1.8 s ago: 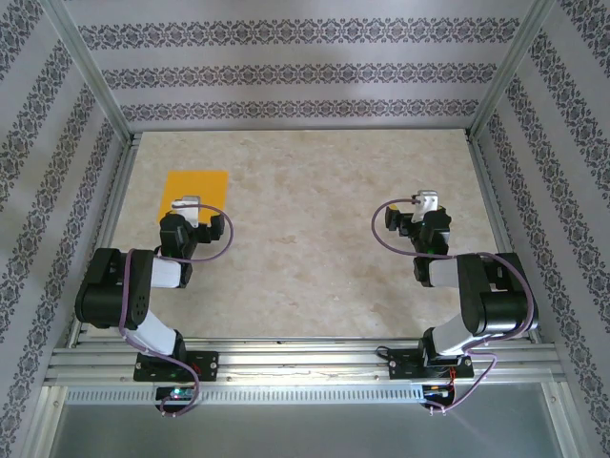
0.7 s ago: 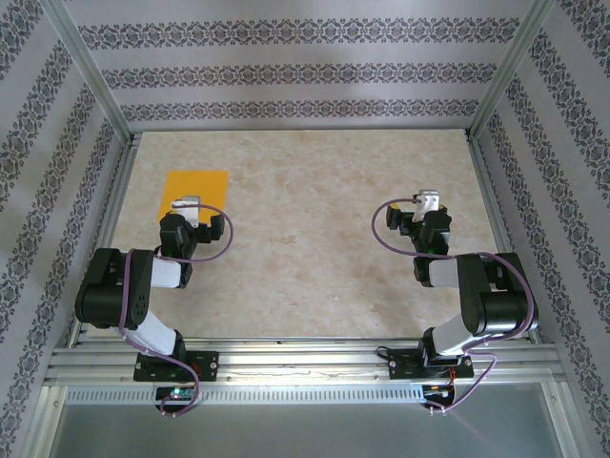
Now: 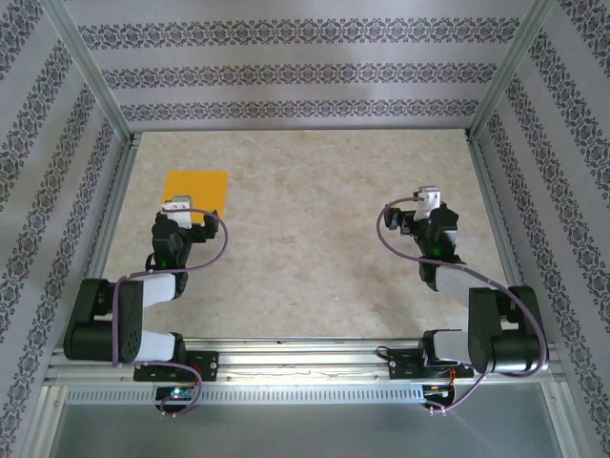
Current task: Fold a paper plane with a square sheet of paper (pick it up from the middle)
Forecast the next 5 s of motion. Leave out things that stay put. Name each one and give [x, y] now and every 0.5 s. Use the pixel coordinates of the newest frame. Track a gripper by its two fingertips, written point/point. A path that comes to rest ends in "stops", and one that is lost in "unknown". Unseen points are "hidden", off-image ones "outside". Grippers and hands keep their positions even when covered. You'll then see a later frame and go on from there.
orange square paper sheet: [193, 197] [193, 197] [193, 197] [198, 205] [202, 214] [207, 223] [215, 231] [223, 238] [237, 246] [263, 253] [276, 256]
robot's left gripper: [176, 208]/[209, 209] [177, 194]/[206, 185] [195, 190]/[221, 178] [201, 208]/[226, 196] [202, 212]/[226, 198] [214, 240]/[239, 226] [231, 255]/[258, 243] [232, 237]/[260, 228] [232, 249]/[260, 240] [279, 257]/[307, 246] [265, 221]/[299, 218]
robot's right gripper: [392, 203]/[424, 201] [378, 189]/[402, 200] [359, 201]/[379, 214] [355, 210]/[375, 223] [357, 221]/[378, 238] [360, 233]/[383, 248] [362, 238]/[385, 253] [362, 237]/[384, 253] [359, 233]/[381, 250] [369, 231]/[392, 250] [368, 230]/[391, 247]

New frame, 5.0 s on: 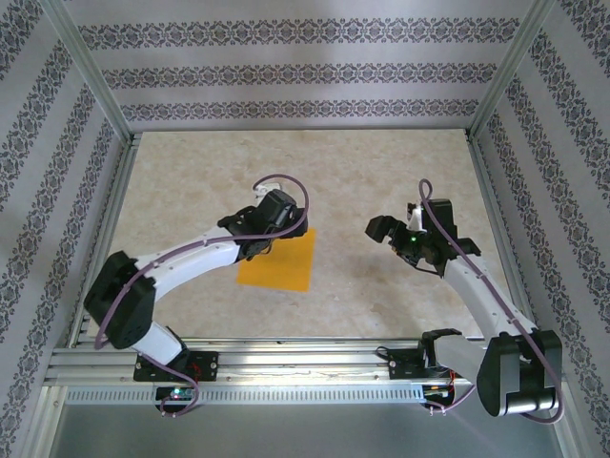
robot's left gripper: [264, 220]/[298, 218] [246, 232]/[277, 235] [263, 242]/[288, 246] [262, 251]/[288, 254] [265, 252]/[291, 255] [265, 251]/[291, 254] [264, 253]/[290, 256] [264, 253]/[290, 256] [265, 253]/[289, 256] [274, 254]/[287, 255] [283, 250]/[293, 251]
robot's right gripper: [368, 230]/[391, 247] [352, 235]/[378, 248] [347, 238]/[373, 252] [342, 237]/[369, 250] [332, 243]/[359, 255] [330, 241]/[357, 253] [330, 241]/[357, 253] [330, 241]/[357, 252] [330, 239]/[357, 251] [344, 230]/[372, 241] [371, 225]/[401, 236]

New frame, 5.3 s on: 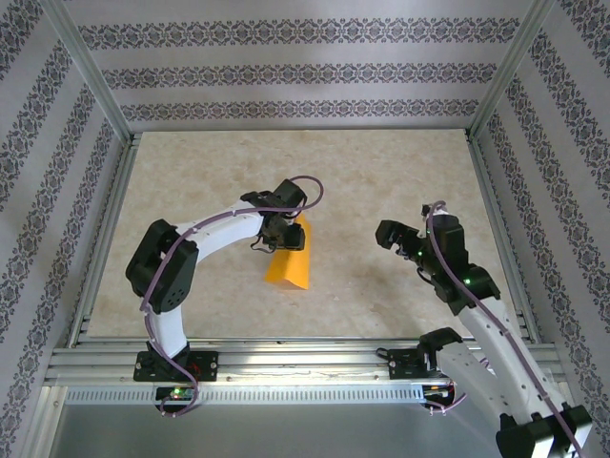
orange square paper sheet: [291, 252] [313, 247] [321, 249] [317, 251] [314, 252] [315, 253] [314, 252] [309, 253] stops
robot's left gripper: [288, 246]/[298, 246] [314, 240]/[323, 237] [313, 250]/[321, 245] [307, 250]/[314, 246] [304, 252]/[312, 248] [303, 253]/[313, 249] [297, 251]/[311, 247] [292, 252]/[305, 249] stops
robot's right gripper: [383, 226]/[413, 238] [379, 224]/[404, 235] [369, 228]/[390, 242] [362, 238]/[382, 252] [354, 243]/[376, 255] [349, 246]/[370, 257] [343, 248]/[365, 259] [340, 249]/[361, 260] [344, 244]/[362, 255] stops

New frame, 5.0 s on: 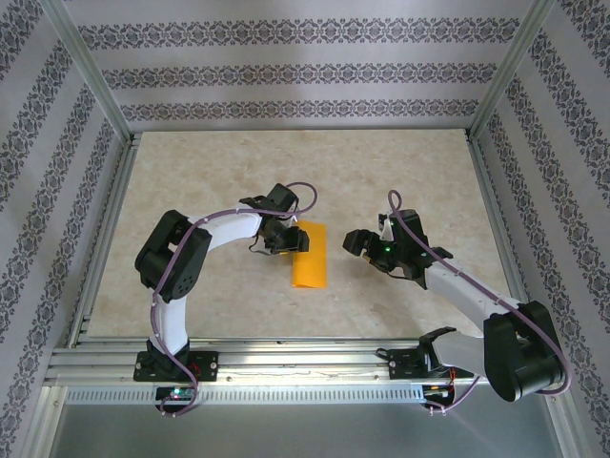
robot's right gripper: [344, 243]/[362, 255] [344, 244]/[362, 255] [344, 245]/[362, 256] [343, 246]/[361, 258] [343, 246]/[362, 258] [343, 247]/[362, 259] [343, 247]/[362, 259] [341, 249]/[358, 261] [337, 251]/[354, 261] [339, 254]/[348, 260] [325, 255]/[325, 255]

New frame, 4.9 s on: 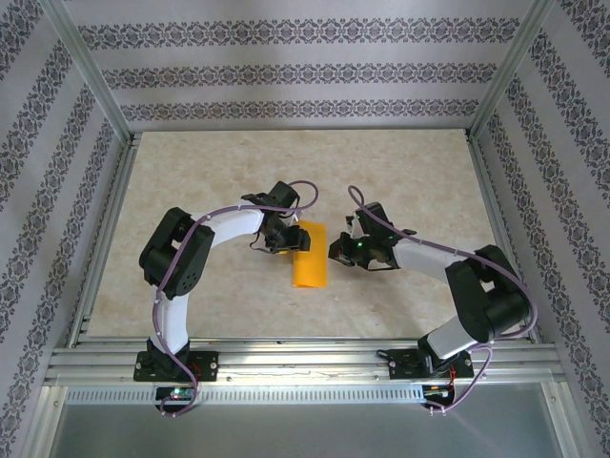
robot's left gripper: [290, 252]/[305, 251] [290, 252]/[305, 251] [290, 252]/[305, 251] [289, 251]/[305, 249] [304, 238]/[304, 238] [306, 252]/[306, 252] [300, 258]/[300, 258] [304, 254]/[304, 254] [300, 267]/[300, 267] [302, 267]/[302, 267] [301, 273]/[301, 273]

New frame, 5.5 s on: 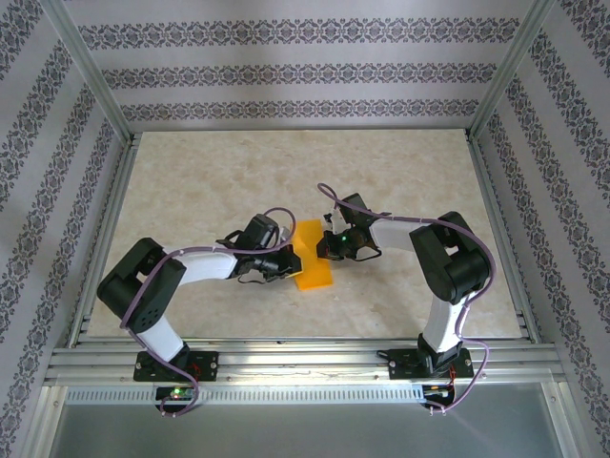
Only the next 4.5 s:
robot's left gripper: [302, 270]/[302, 270] [303, 282]/[303, 282] [300, 288]/[300, 288] [305, 283]/[305, 283] [299, 293]/[299, 293] [298, 248]/[298, 248] [299, 245]/[300, 245] [295, 252]/[295, 252] [297, 240]/[298, 240] [295, 243]/[295, 243]

